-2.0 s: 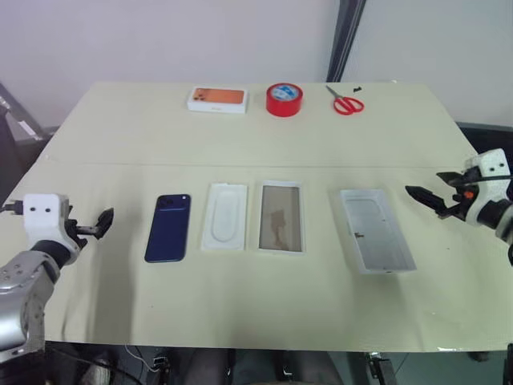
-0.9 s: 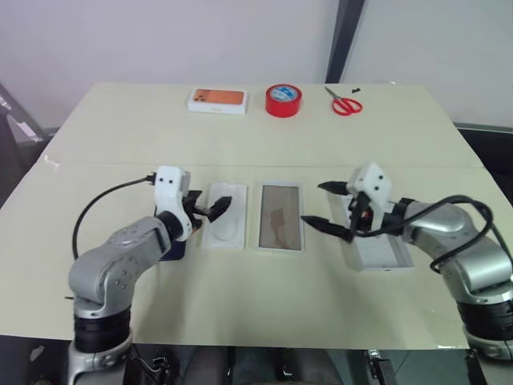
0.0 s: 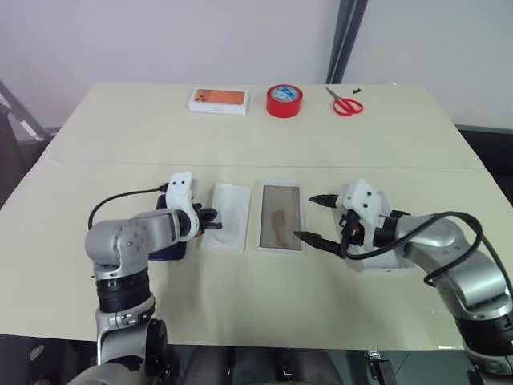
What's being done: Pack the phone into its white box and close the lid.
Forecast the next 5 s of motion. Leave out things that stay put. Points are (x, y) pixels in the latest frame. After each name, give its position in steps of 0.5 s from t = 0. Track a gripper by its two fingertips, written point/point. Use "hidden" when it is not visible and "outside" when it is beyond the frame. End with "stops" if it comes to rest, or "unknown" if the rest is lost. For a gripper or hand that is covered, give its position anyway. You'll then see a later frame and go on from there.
white moulded insert tray: (227, 217) (244, 178) (266, 210) (277, 215) (278, 215) (283, 214) (283, 214) (283, 214) (282, 213) (258, 224) (251, 221)
white box base with brown interior: (281, 217) (281, 217) (281, 217) (281, 217) (281, 217) (283, 216) (283, 216) (283, 216) (282, 214) (258, 225) (251, 223)
left gripper: (216, 212)/(222, 225) (230, 176)/(228, 185) (255, 203)/(261, 213) (266, 196)/(263, 201) (220, 202)/(203, 198) (220, 250)/(208, 233) (224, 249)/(212, 232) (218, 252)/(206, 234) (219, 269)/(209, 248) (204, 261)/(193, 241) (180, 227)/(155, 213)
right gripper: (293, 233)/(309, 199) (297, 228)/(313, 195) (314, 221)/(332, 189) (311, 222)/(328, 191) (275, 208)/(277, 205) (273, 201)/(276, 198) (279, 206)/(281, 203) (281, 245)/(283, 229) (284, 256)/(284, 246) (263, 261)/(264, 257) (236, 240)/(240, 213)

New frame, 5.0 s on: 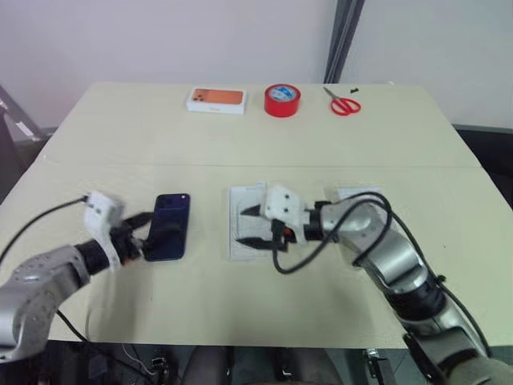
dark blue phone: (169, 227) (173, 226) (184, 227) (194, 231) (204, 234) (208, 236) (207, 236) (206, 235) stops
white moulded insert tray: (251, 221) (253, 222) (256, 222) (257, 222) (259, 222) (260, 222) (262, 222) (264, 222) stops
white box base with brown interior: (251, 223) (253, 223) (256, 224) (257, 224) (259, 224) (260, 224) (262, 223) (264, 223) stops
left gripper: (180, 227)/(155, 213) (184, 220)/(160, 217) (195, 218)/(172, 223) (203, 223)/(180, 227) (212, 228)/(188, 232) (212, 233)/(189, 235) (212, 235)/(189, 236) (211, 236)/(189, 238) (212, 236)/(189, 239) (217, 230)/(196, 236) (204, 231)/(198, 237)
right gripper: (236, 240)/(240, 213) (218, 234)/(220, 217) (207, 231)/(208, 222) (214, 234)/(215, 226) (221, 237)/(222, 230) (224, 243)/(223, 237) stops

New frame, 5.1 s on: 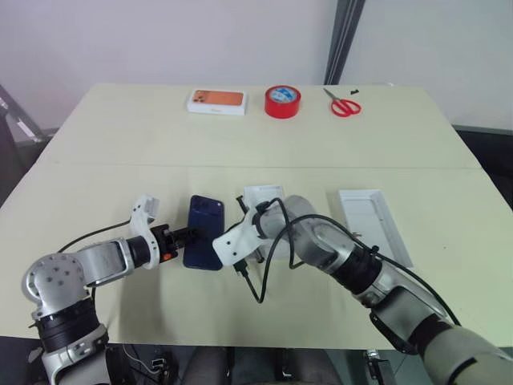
dark blue phone: (204, 233) (224, 216) (249, 196) (266, 209) (269, 220) (272, 221) (275, 222) (292, 229) (325, 245) stops
white box base with brown interior: (266, 222) (270, 222) (271, 223) (271, 223) (271, 223) (273, 223) (275, 223) (292, 230) (325, 246) stops
left gripper: (200, 232)/(198, 237) (219, 216)/(217, 222) (243, 196)/(240, 202) (267, 201)/(256, 207) (273, 209)/(250, 213) (265, 213)/(251, 214) (257, 217)/(252, 215) (269, 226)/(267, 223) (299, 245)/(297, 242) (301, 238)/(299, 236) (291, 242)/(289, 239)
right gripper: (224, 245)/(222, 240) (249, 225)/(249, 221) (279, 201)/(280, 199) (284, 204)/(285, 202) (285, 208)/(285, 205) (290, 215)/(291, 212) (296, 222)/(296, 219) (313, 233)/(313, 229) (344, 250)/(343, 245) (348, 252)/(347, 247) (353, 246)/(361, 239)

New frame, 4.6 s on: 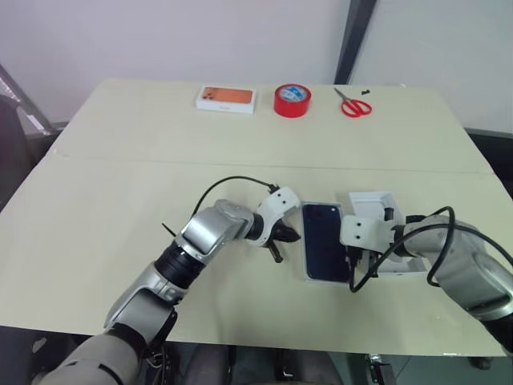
white box lid with blue phone picture: (386, 233) (386, 233) (385, 232) (378, 194) (282, 196) (273, 221) (290, 231) (305, 235) (320, 239) (327, 240) (329, 242)
left gripper: (301, 238)/(299, 236) (289, 243)/(287, 240) (285, 247)/(283, 244) (270, 234)/(268, 232) (245, 201)/(243, 200) (263, 210)/(261, 207) (275, 220)/(273, 217) (283, 228)/(281, 225) (292, 234)/(290, 232) (299, 234)/(297, 232) (306, 228)/(304, 225)
right gripper: (348, 252)/(347, 247) (354, 244)/(365, 237) (353, 241)/(363, 237) (356, 202)/(362, 203) (272, 191)/(277, 196) (273, 202)/(279, 207) (298, 214)/(303, 217) (322, 225)/(325, 225) (343, 235)/(345, 232) (351, 239)/(353, 236) (348, 250)/(350, 248)

